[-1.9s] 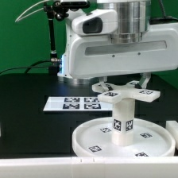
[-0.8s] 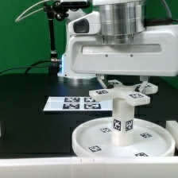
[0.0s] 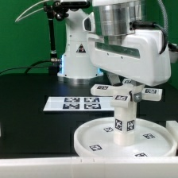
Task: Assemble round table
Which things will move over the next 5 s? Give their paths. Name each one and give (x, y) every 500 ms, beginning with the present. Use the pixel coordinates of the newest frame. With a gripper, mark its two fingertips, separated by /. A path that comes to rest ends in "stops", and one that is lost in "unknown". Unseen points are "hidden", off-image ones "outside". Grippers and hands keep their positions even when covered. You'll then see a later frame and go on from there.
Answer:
gripper: (120, 93)/(134, 100) (123, 93)/(131, 100) (130, 93)/(124, 101) (131, 93)/(122, 100) (134, 85)/(124, 94) (137, 79)/(130, 86) (133, 80)/(147, 87) (126, 83)/(152, 86) (120, 86)/(156, 86) (117, 87)/(153, 85) (118, 90)/(146, 84)

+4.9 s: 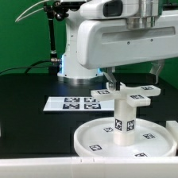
white cross-shaped table base: (126, 93) (126, 93) (126, 93) (126, 93) (126, 93) (124, 93) (124, 93) (122, 93) (123, 94) (125, 94) (126, 94)
white cylindrical table leg: (125, 116) (125, 116) (125, 116) (125, 116) (125, 116) (123, 116) (122, 116) (121, 116) (121, 116) (123, 116) (125, 116)
white round tabletop: (125, 140) (125, 140) (125, 140) (125, 140) (125, 140) (123, 140) (122, 140) (121, 140) (121, 140) (124, 140) (125, 140)
gripper: (118, 89)/(148, 84) (119, 92)/(139, 84) (123, 93)/(134, 84) (122, 94)/(132, 85) (120, 97)/(130, 88) (121, 97)/(128, 91) (118, 97)/(129, 91) (112, 96)/(131, 93) (111, 95)/(133, 95) (113, 94)/(136, 97) (117, 93)/(135, 97)

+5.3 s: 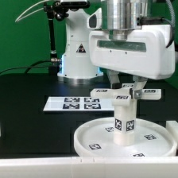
gripper: (119, 93)/(134, 97) (122, 92)/(130, 98) (127, 92)/(126, 98) (130, 92)/(123, 98) (132, 86)/(125, 94) (132, 85)/(128, 92) (126, 84)/(143, 90) (120, 86)/(148, 88) (119, 87)/(155, 87) (117, 88)/(152, 86) (123, 89)/(148, 85)

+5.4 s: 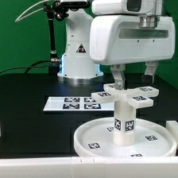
white cross-shaped table base: (125, 95) (125, 95) (125, 95) (125, 95) (125, 95) (125, 95) (124, 95) (118, 95) stops
white cylindrical table leg: (125, 117) (125, 117) (125, 117) (125, 117) (125, 117) (125, 116) (124, 116) (118, 117) stops
white round tabletop: (125, 140) (125, 140) (125, 140) (125, 140) (125, 140) (125, 140) (125, 140) (119, 140) stops
gripper: (124, 89)/(144, 84) (127, 89)/(135, 84) (125, 91)/(131, 86) (124, 93)/(130, 87) (123, 95)/(129, 89) (121, 97)/(129, 90) (120, 97)/(126, 92) (116, 97)/(122, 93) (113, 96)/(124, 93) (109, 95)/(128, 94) (108, 94)/(130, 95)

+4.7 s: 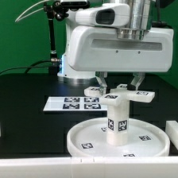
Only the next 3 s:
gripper: (108, 95)/(129, 94) (108, 94)/(131, 95) (107, 93)/(130, 95) (110, 92)/(131, 96) (112, 92)/(128, 96) (113, 90)/(131, 97) (113, 80)/(134, 86)

